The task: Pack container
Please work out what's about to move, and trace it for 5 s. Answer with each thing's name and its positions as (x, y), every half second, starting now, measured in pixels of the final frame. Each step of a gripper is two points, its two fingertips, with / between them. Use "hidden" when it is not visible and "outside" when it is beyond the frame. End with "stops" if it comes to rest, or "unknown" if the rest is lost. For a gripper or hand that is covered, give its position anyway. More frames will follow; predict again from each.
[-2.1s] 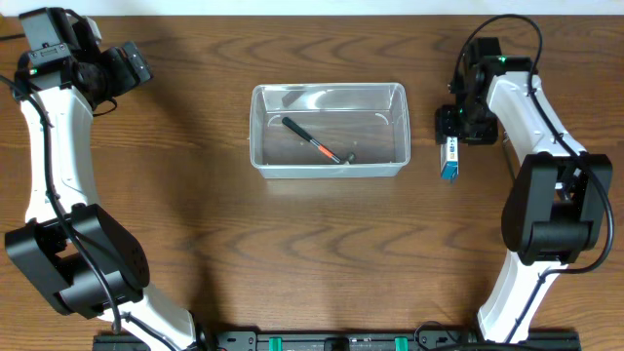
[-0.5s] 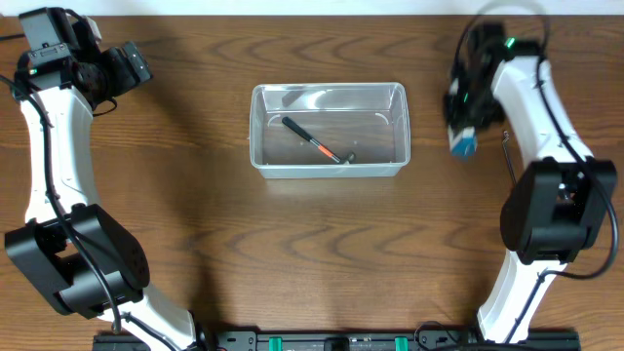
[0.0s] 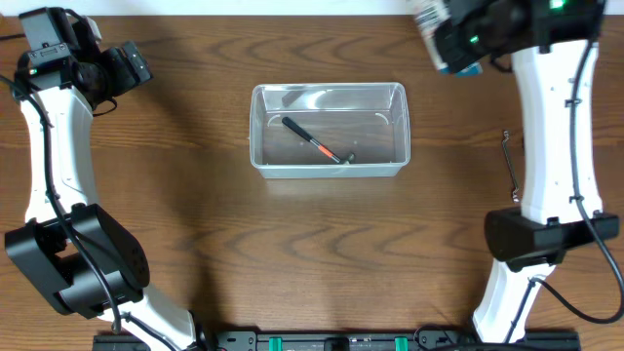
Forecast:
blue and white box: (445, 35) (397, 82) (362, 129) (363, 144) (361, 142) (358, 137) stops
robot's right gripper: (431, 50)/(436, 46) (370, 103)/(372, 98) (365, 137)/(366, 132) (366, 154)/(368, 143) (358, 143)/(363, 128) (369, 101)/(382, 87) (500, 77)/(529, 72) (509, 126)/(536, 124) (505, 161)/(530, 160) (500, 168)/(524, 166) (503, 172)/(525, 170)

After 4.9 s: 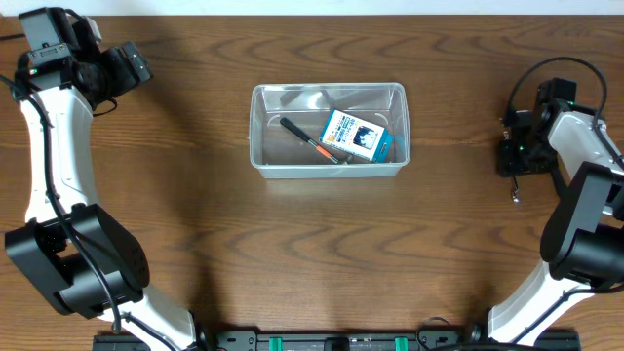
small metal wrench: (510, 167) (510, 167) (504, 156) (476, 101) (447, 46) (361, 65) (329, 126) (325, 149) (318, 155) stops
robot's right gripper: (500, 171)/(522, 169) (504, 174)/(525, 173) (509, 176)/(510, 176) (515, 151)/(515, 151) (485, 30)/(485, 30) (350, 73)/(350, 73) (336, 135)/(336, 135) (334, 151)/(336, 129) (328, 140)/(345, 100) (489, 72)/(518, 65) (523, 116)/(540, 117)

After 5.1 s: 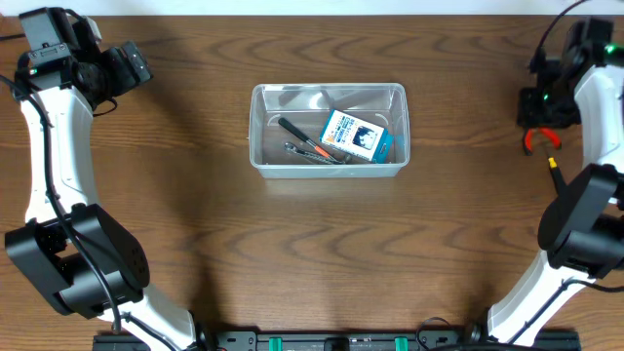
red-handled pliers: (539, 134) (539, 134) (539, 134) (539, 134) (539, 134) (539, 134) (539, 134) (529, 121) (471, 55) (403, 15) (313, 81)
robot's right gripper: (518, 125)/(535, 125) (523, 131)/(540, 132) (533, 134)/(550, 136) (540, 121)/(556, 123) (525, 137)/(540, 139) (525, 136)/(540, 138) (526, 143)/(529, 143) (525, 143)/(525, 143) (536, 30)/(536, 30) (384, 39)/(385, 38) (320, 114)/(320, 114)

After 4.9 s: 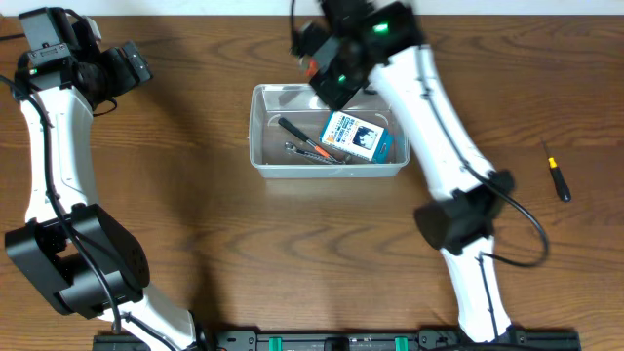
red-handled pliers: (314, 67) (309, 135) (307, 139) stops
robot's right gripper: (323, 99)/(324, 98) (318, 150)/(320, 148) (325, 121)/(337, 109) (521, 65)/(553, 56) (576, 109)/(597, 111) (561, 155)/(577, 159) (566, 165)/(584, 167) (577, 167)/(597, 168) (556, 171)/(573, 170) (548, 180)/(565, 179) (553, 180)/(558, 180)

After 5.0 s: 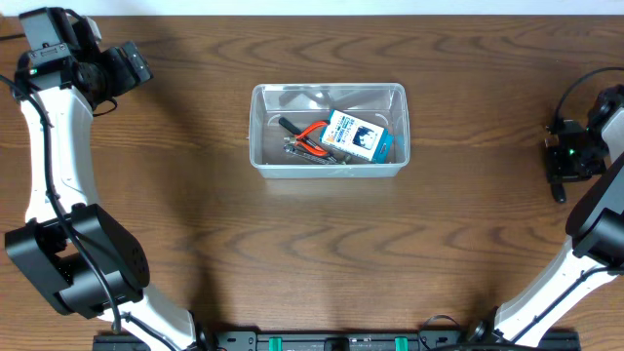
black and yellow screwdriver: (554, 174) (556, 148) (486, 71) (360, 79) (347, 121) (338, 148) (336, 154) stops
robot's right gripper: (553, 180)/(558, 180) (555, 147)/(561, 146) (471, 64)/(476, 62) (350, 99)/(353, 94) (347, 132)/(349, 127) (339, 165)/(354, 128) (356, 68)/(397, 41) (461, 33)/(513, 27) stops

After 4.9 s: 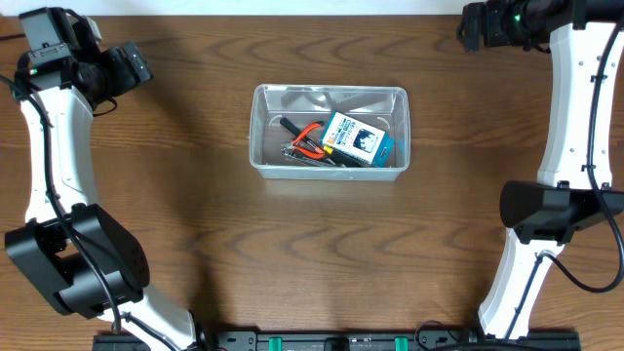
robot's right gripper: (459, 34)/(510, 29) (518, 10)/outside (572, 154)/outside (542, 216)/outside (491, 198)/(574, 178) (477, 185)/(544, 179) (471, 183)/(530, 182) (470, 186)/(526, 189) (477, 186)/(533, 193) (473, 191)/(527, 198) (473, 191)/(527, 198)

